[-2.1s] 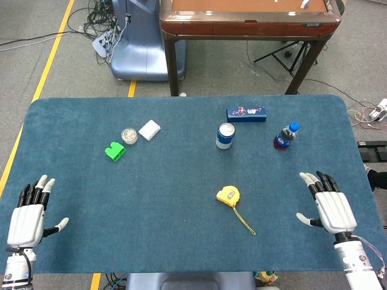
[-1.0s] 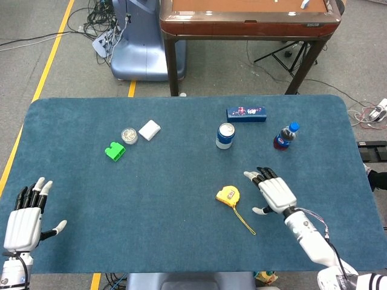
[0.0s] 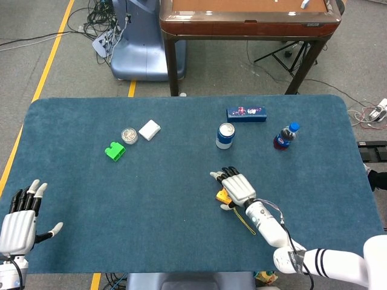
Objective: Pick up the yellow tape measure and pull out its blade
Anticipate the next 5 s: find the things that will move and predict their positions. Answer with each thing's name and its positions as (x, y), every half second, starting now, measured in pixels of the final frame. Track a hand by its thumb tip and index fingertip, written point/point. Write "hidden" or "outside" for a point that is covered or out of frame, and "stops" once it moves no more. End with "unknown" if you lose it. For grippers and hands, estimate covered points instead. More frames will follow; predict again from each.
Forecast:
yellow tape measure: (229, 196) (231, 194) (233, 195) (233, 195) (233, 198) (233, 198) (226, 193) (204, 183) (180, 175) (161, 173) (151, 174)
left robot hand: (62, 224)/(46, 184) (66, 224)/(51, 184) (67, 224)/(52, 184) (67, 225)/(53, 185) (69, 225)/(55, 185) (68, 225)/(54, 186) (74, 217)/(61, 177) (90, 197)/(80, 155) (110, 184)/(99, 143) (125, 181)/(112, 143) (138, 182)/(126, 144)
right robot hand: (221, 206)/(210, 173) (233, 205)/(224, 172) (234, 205)/(224, 175) (232, 207)/(222, 181) (238, 211)/(228, 185) (234, 208)/(225, 185) (226, 202)/(219, 182) (204, 192)/(197, 171) (179, 185)/(173, 164) (160, 183)/(156, 162) (150, 184)/(147, 162)

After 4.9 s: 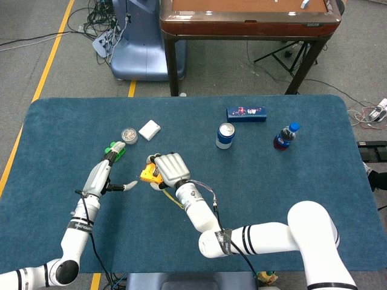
left robot hand: (137, 182)/(124, 144) (144, 182)/(132, 144) (143, 181)/(131, 144) (142, 179)/(129, 143) (136, 177)/(121, 142) (128, 175)/(112, 141) (125, 173)/(118, 152) (124, 172)/(122, 163) (124, 171)/(123, 168) (123, 170)/(123, 167) (115, 169)/(115, 166)

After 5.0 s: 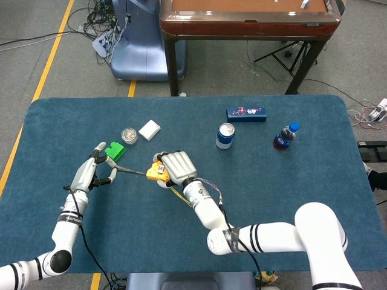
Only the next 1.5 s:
yellow tape measure: (158, 172) (172, 173) (195, 176) (217, 180)
left robot hand: (115, 169)/(115, 166) (103, 170)/(103, 167) (94, 172)/(94, 169) (86, 172)/(86, 169)
right robot hand: (157, 181)/(154, 161) (171, 183)/(167, 162) (194, 186)/(190, 165) (216, 190)/(212, 168)

